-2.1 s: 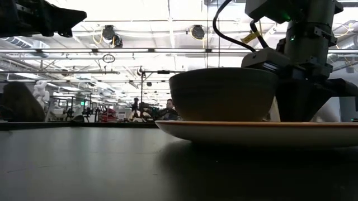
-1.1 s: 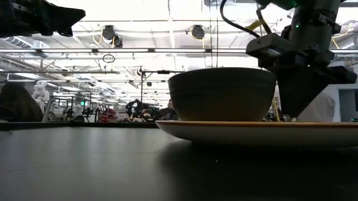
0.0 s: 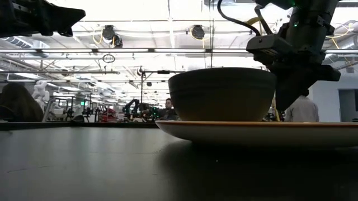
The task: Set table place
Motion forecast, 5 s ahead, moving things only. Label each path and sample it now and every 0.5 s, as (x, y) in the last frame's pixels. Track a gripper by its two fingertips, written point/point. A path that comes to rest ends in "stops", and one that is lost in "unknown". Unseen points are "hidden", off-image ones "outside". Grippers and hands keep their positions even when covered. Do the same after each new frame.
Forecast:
left gripper: (86, 13)/(84, 11) (86, 13)/(84, 11) (86, 13)/(84, 11) (86, 12)/(84, 9) (87, 13)/(86, 11) (89, 15)/(87, 13) (89, 15)/(88, 13) (92, 22)/(90, 20) (93, 35)/(92, 33) stops
right gripper: (279, 109)/(282, 111) (272, 100)/(276, 101) (256, 58)/(259, 60) (255, 49)/(257, 51) (262, 54)/(263, 56) (264, 52)/(265, 54) (264, 50)/(265, 52) (262, 38)/(263, 41) (258, 33)/(259, 35) (265, 16)/(266, 19) (261, 43)/(262, 45)

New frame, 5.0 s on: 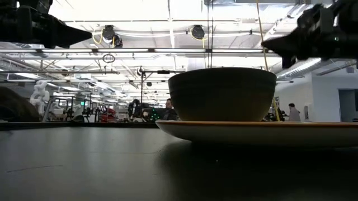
left gripper: (92, 36)/(91, 34) (92, 36)/(91, 34) (92, 36)/(91, 34) (96, 31)/(95, 29) (110, 26)/(109, 24) (132, 33)/(131, 31) (144, 45)/(144, 43) (165, 52)/(165, 50) (178, 60)/(178, 58) (186, 74)/(188, 72) (191, 86)/(197, 84)
right gripper: (261, 43)/(262, 45) (261, 55)/(262, 57) (261, 53)/(262, 55) (261, 50)/(262, 53) (261, 49)/(262, 51) (261, 52)/(262, 54) stops

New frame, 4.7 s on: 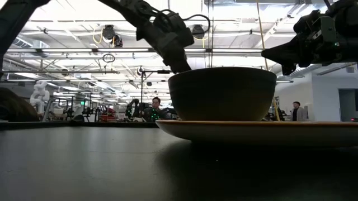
left gripper: (190, 81)/(194, 79) (192, 89)/(199, 87) (194, 98)/(204, 95) (195, 101)/(206, 98) (196, 108)/(207, 106) (196, 114)/(207, 111) (197, 116)/(206, 114) (198, 118)/(204, 117) (200, 118)/(202, 117) (201, 117)/(203, 116) (201, 114)/(204, 113)

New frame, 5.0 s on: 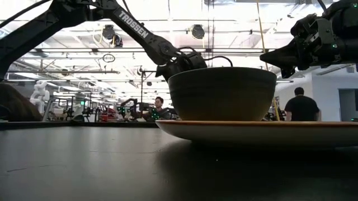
spoon with teal handle: hidden hidden hidden (206, 66) (191, 60) (176, 55) (166, 28) (144, 32) (130, 28) (121, 28) (112, 34)
left gripper: (201, 114)/(204, 113) (207, 90)/(209, 89) (208, 90)/(210, 89) (204, 69)/(205, 67) (190, 63)/(192, 61) (176, 58)/(177, 56) (167, 32)/(169, 30) (145, 36)/(147, 33) (132, 33)/(134, 30) (124, 32)/(125, 28) (116, 39)/(114, 32)

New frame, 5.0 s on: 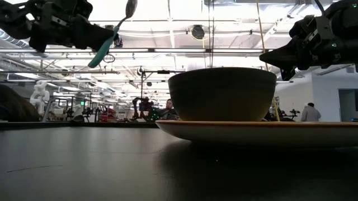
spoon with teal handle: (112, 34) (111, 35) (127, 34) (147, 32) (159, 34) (166, 40) (174, 53) (179, 69) (179, 72) (177, 78) (181, 77)
left gripper: (116, 39)/(114, 32) (116, 39)/(113, 33) (130, 39)/(128, 33) (149, 37)/(147, 32) (159, 40)/(159, 35) (165, 46)/(166, 41) (170, 57)/(172, 53) (173, 70)/(177, 68) (172, 74)/(177, 72) (170, 82)/(175, 79) (176, 82)/(181, 78)

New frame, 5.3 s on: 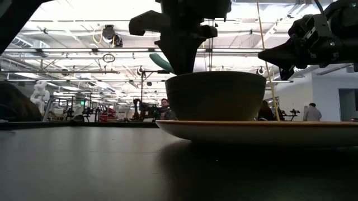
grey-green bowl: (215, 98) (214, 95) (217, 96) (225, 96) (223, 98) stops
spoon with teal handle: (189, 78) (177, 89) (178, 89) (183, 87) (186, 85) (187, 84) (188, 87) (191, 93) stops
left gripper: (182, 83)/(187, 80) (170, 93)/(176, 90) (172, 92)/(178, 89) (177, 90)/(182, 88) (179, 90)/(185, 87) (181, 88)/(187, 85) (181, 91)/(187, 88) (185, 97)/(190, 95) stops

